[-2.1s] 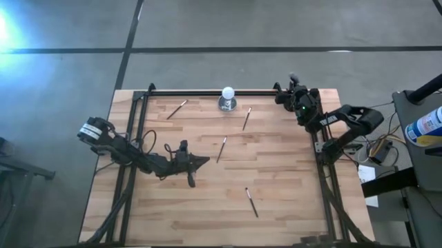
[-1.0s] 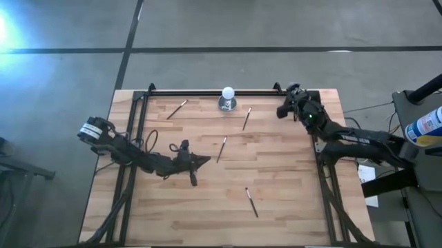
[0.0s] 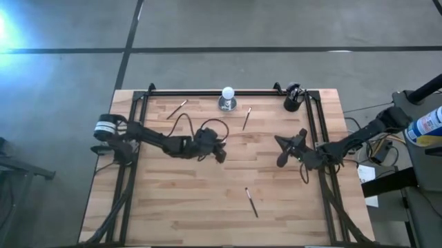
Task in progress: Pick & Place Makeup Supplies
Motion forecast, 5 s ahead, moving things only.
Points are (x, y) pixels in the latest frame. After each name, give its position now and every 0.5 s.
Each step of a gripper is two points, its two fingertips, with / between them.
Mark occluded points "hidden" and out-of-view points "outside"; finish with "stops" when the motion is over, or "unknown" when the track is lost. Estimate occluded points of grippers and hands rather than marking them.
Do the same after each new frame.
thin black makeup brush: (222, 149) (222, 149) (222, 149) (223, 148) (224, 147) (224, 151) (223, 156) (224, 156) (225, 155) (236, 145) (266, 112)
robot's left gripper: (223, 141)/(226, 144) (225, 134)/(228, 137) (225, 137)/(228, 139) (226, 136)/(226, 137) (231, 135)/(231, 135) (222, 142)/(222, 142) (228, 149)/(228, 149) (228, 150)/(228, 150) (228, 151)/(228, 151) (222, 149)/(222, 151) (215, 150)/(216, 152)
robot's right gripper: (275, 137)/(275, 137) (275, 137)/(275, 137) (275, 137)/(275, 137) (275, 137)/(275, 137) (274, 137)/(275, 137) (262, 148)/(262, 148) (236, 158)/(237, 154) (224, 157)/(225, 151) (222, 154)/(222, 153) (232, 147)/(232, 146) (263, 109)/(263, 109)

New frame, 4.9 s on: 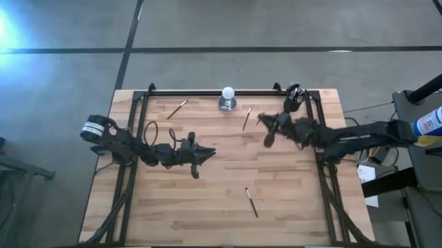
thin black makeup brush: (262, 117) (285, 94) (296, 85) hidden hidden hidden hidden (291, 96) stops
robot's left gripper: (216, 151)/(216, 153) (215, 151)/(215, 151) (214, 151)/(214, 152) (214, 151)/(214, 151) (214, 151)/(214, 152) (214, 151)/(215, 152) (215, 152)/(215, 153) (215, 149)/(215, 150) (205, 133)/(205, 133) (184, 118)/(184, 118) (184, 111)/(185, 111)
robot's right gripper: (258, 116)/(258, 116) (280, 88)/(281, 88) (295, 81)/(295, 81) (290, 86)/(291, 86) (291, 86)/(295, 85) (291, 83)/(291, 83) (293, 80)/(293, 80) (281, 107)/(281, 107) (272, 130)/(272, 129) (271, 139)/(271, 139) (267, 142)/(267, 141)

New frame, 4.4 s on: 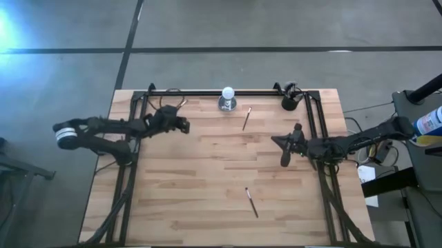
thin black makeup brush: (178, 110) (178, 108) (179, 106) (180, 105) (180, 106) (179, 109) (178, 111) (178, 111) (177, 110) (182, 112) (203, 131)
robot's left gripper: (187, 119)/(187, 119) (184, 113)/(184, 113) (183, 104)/(186, 105) (187, 99)/(190, 100) (188, 100)/(189, 101) (188, 101)/(190, 102) (187, 99)/(189, 100) (184, 98)/(186, 100) (184, 100)/(184, 100) (187, 97)/(187, 97) (208, 123)/(208, 123)

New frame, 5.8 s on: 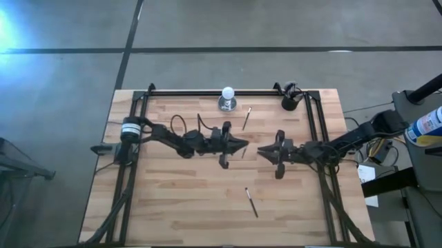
thin black makeup brush: (246, 148) (247, 148) (251, 145) (266, 130) (285, 101) (294, 88) hidden hidden hidden hidden (293, 95)
robot's left gripper: (247, 142)/(247, 142) (248, 143)/(248, 143) (248, 143)/(248, 143) (236, 140)/(236, 142) (228, 139)/(228, 141) (228, 138)/(228, 140) (228, 139)/(228, 141) (228, 139)/(228, 141) (227, 142)/(227, 143) (217, 143)/(217, 143) (216, 145)/(216, 145)
robot's right gripper: (258, 152)/(258, 149) (248, 152)/(249, 145) (243, 146)/(244, 145) (262, 126)/(263, 126) (285, 95)/(285, 95) (295, 81)/(296, 80) (292, 83)/(292, 83) (290, 87)/(292, 87) (289, 90)/(294, 88) (280, 95)/(280, 95) (254, 109)/(255, 109)

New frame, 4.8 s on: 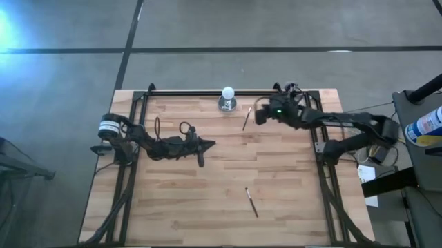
thin black makeup brush: (247, 118) (247, 118) (249, 120) (254, 123) (253, 132) (243, 148) (239, 159) (238, 164) (238, 164) (239, 162) (239, 156)
robot's left gripper: (216, 143)/(216, 143) (216, 145)/(216, 145) (216, 145)/(216, 145) (216, 146)/(216, 146) (217, 145)/(217, 145) (226, 144)/(227, 146) (227, 146)/(228, 149) (227, 148)/(228, 150) (227, 148)/(227, 151) (226, 146)/(227, 148) (222, 143)/(223, 146)
robot's right gripper: (263, 105)/(263, 105) (251, 110)/(254, 109) (248, 111)/(252, 110) (249, 116)/(250, 115) (248, 129)/(248, 129) (245, 134)/(245, 134) (250, 156)/(251, 153) (252, 167)/(253, 164) (253, 168)/(253, 164) (251, 166)/(251, 166) (249, 162)/(249, 162)

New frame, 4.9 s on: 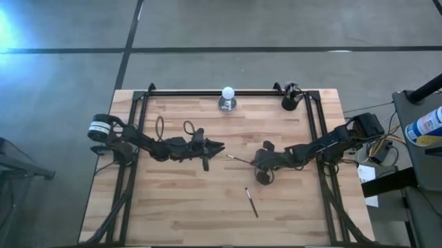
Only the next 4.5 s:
thin black makeup brush: (240, 159) (238, 144) (232, 145) (231, 146) (234, 147) (237, 147) (240, 147) (241, 145) stops
robot's left gripper: (224, 144)/(225, 147) (215, 141)/(215, 144) (223, 138)/(223, 141) (225, 139)/(225, 143) (231, 141)/(231, 142) (242, 144)/(242, 144) (242, 143)/(242, 144) (242, 143)/(242, 144) (242, 143)/(242, 143) (240, 138)/(241, 142)
robot's right gripper: (251, 163)/(251, 163) (246, 151)/(246, 151) (240, 151)/(240, 151) (239, 153)/(239, 153) (240, 154)/(240, 153) (240, 151)/(241, 145) (239, 147)/(240, 145) (239, 147)/(240, 143) (239, 147)/(239, 144) (239, 142)/(239, 142)

